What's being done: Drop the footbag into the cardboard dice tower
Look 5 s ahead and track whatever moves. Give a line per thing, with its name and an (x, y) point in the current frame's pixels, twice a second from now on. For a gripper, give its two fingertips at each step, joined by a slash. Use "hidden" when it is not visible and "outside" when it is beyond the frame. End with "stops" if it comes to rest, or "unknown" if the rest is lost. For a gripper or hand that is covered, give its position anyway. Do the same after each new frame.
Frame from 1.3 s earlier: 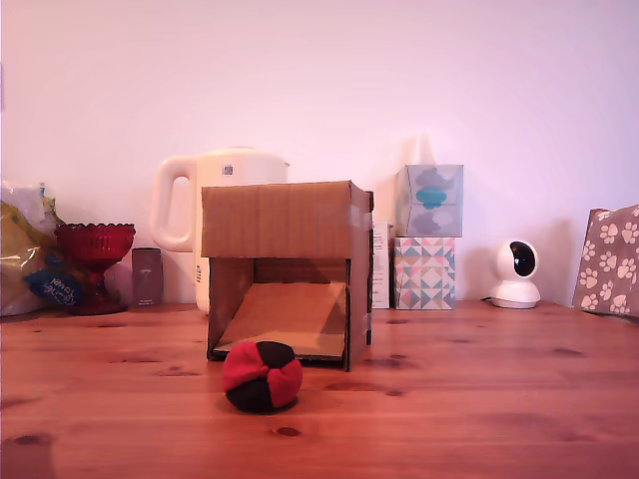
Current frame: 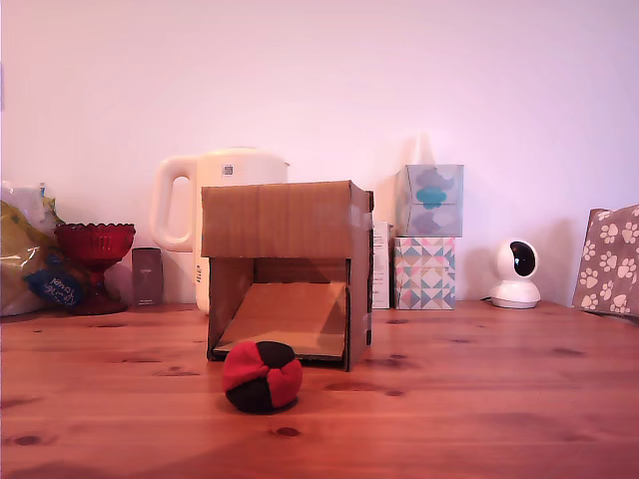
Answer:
red and black footbag: (262, 376) (262, 376) (262, 376) (262, 376) (262, 376) (260, 351) (251, 223) (241, 96) (252, 75) (277, 124) (280, 199)
gripper: outside (134, 223)/(135, 223) (193, 269)/(194, 269) (220, 281)/(275, 271) (250, 366)/(311, 371) (273, 378)/(290, 380) (245, 199)/(254, 196) (231, 40)/(241, 35) (274, 99)/(283, 96) (299, 162)/(308, 159) (279, 163)/(321, 151)

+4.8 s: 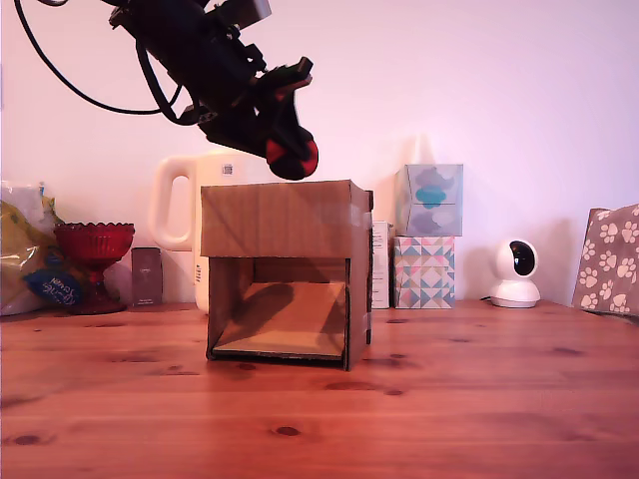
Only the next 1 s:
red and black footbag: (292, 154) (263, 266) (240, 356)
gripper: (293, 159)/(315, 153) (264, 148)/(292, 138) (223, 150)/(224, 150)

